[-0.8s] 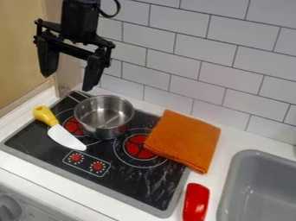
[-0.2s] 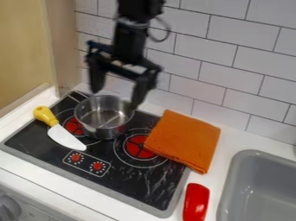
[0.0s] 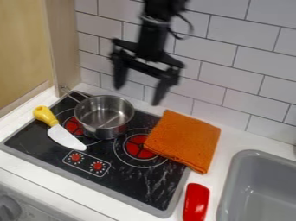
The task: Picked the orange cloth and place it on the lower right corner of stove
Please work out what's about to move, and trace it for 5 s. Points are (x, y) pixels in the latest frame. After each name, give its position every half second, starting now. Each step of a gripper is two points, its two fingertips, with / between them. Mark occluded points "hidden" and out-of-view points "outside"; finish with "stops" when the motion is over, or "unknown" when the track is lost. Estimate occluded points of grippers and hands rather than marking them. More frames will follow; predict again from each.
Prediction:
orange cloth: (184, 140) (184, 140) (183, 141) (181, 143) (175, 149) (161, 158) (136, 169) (116, 183) (103, 182) (103, 181) (111, 184)
black robot gripper: (117, 90)/(154, 105) (150, 109)/(187, 122) (168, 125)/(203, 137) (164, 135)/(196, 150) (156, 145)/(186, 163) (141, 154)/(170, 173) (115, 159)/(143, 183) (93, 168)/(121, 196) (77, 167)/(108, 193) (64, 147)/(101, 170) (57, 129)/(98, 150)

